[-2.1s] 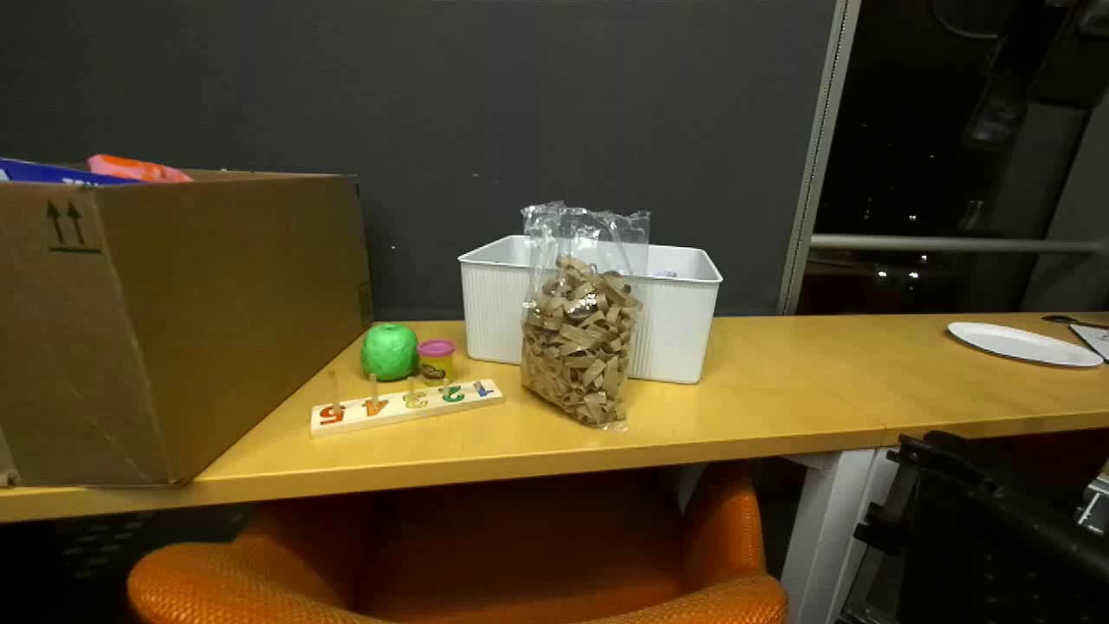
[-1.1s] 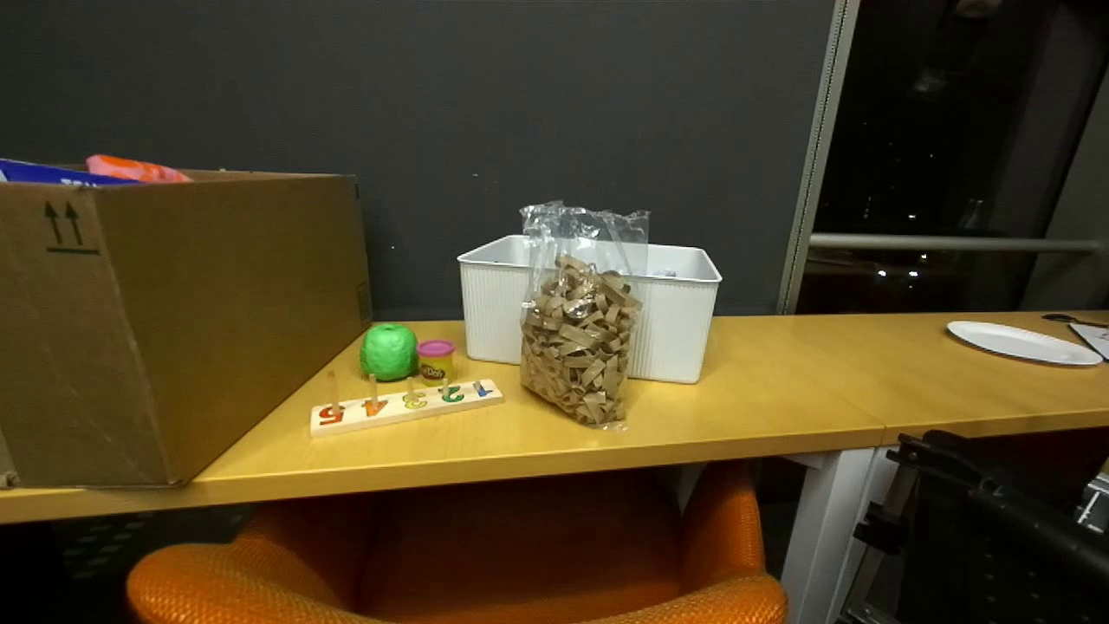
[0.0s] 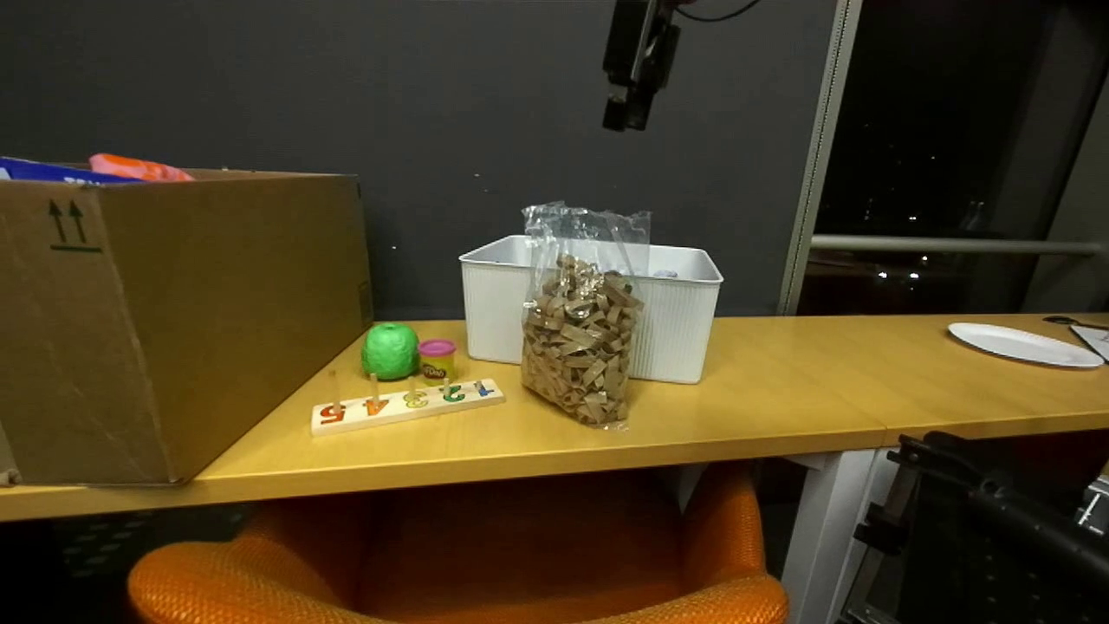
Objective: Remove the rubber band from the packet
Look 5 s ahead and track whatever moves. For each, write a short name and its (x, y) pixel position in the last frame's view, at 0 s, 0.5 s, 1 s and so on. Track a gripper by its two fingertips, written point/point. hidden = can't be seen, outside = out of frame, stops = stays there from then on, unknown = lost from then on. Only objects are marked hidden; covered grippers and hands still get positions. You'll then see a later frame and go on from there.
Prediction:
gripper: (635, 128)/(615, 128) (605, 163)/(598, 166) (591, 200)/(591, 200) (586, 220)/(586, 220) (590, 244)/(590, 244) (598, 263)/(598, 263) (603, 218)/(602, 218) (598, 230)/(597, 230) (602, 275)/(602, 276) (608, 289)/(600, 301) (610, 300)/(596, 322)

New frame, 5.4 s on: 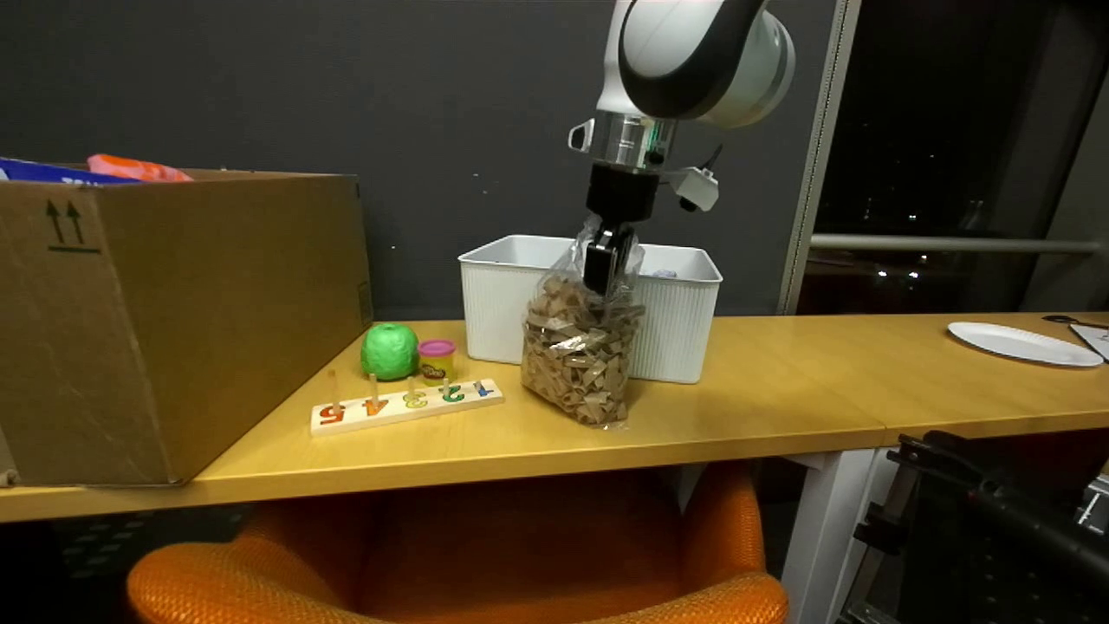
bunch of tan rubber bands: (586, 309) (581, 297) (584, 243) (588, 185) (580, 112) (531, 79) (476, 145) (452, 230) (425, 270) (422, 271) (428, 303)
gripper: (602, 309)/(594, 322) (593, 307)/(591, 310) (587, 263)/(585, 265) (595, 199)/(593, 200) (594, 124)/(592, 125) (544, 81)/(542, 82) (477, 160)/(474, 161) (467, 242)/(465, 244) (439, 282)/(437, 285) (438, 270)/(436, 273) (441, 291)/(438, 295)

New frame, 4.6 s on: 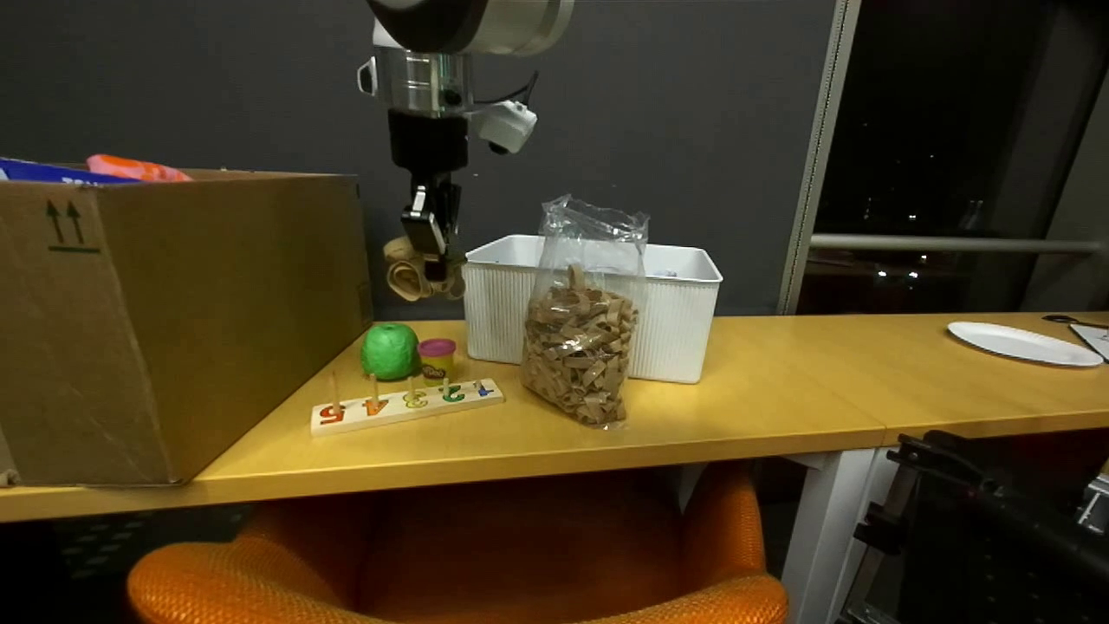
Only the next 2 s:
bunch of tan rubber bands: (423, 270) (430, 315) (438, 371) (440, 387) (440, 387)
gripper: (440, 275)/(437, 278) (440, 292)/(438, 297) (442, 280)/(429, 300) (440, 249)/(417, 278) (444, 185)/(409, 208)

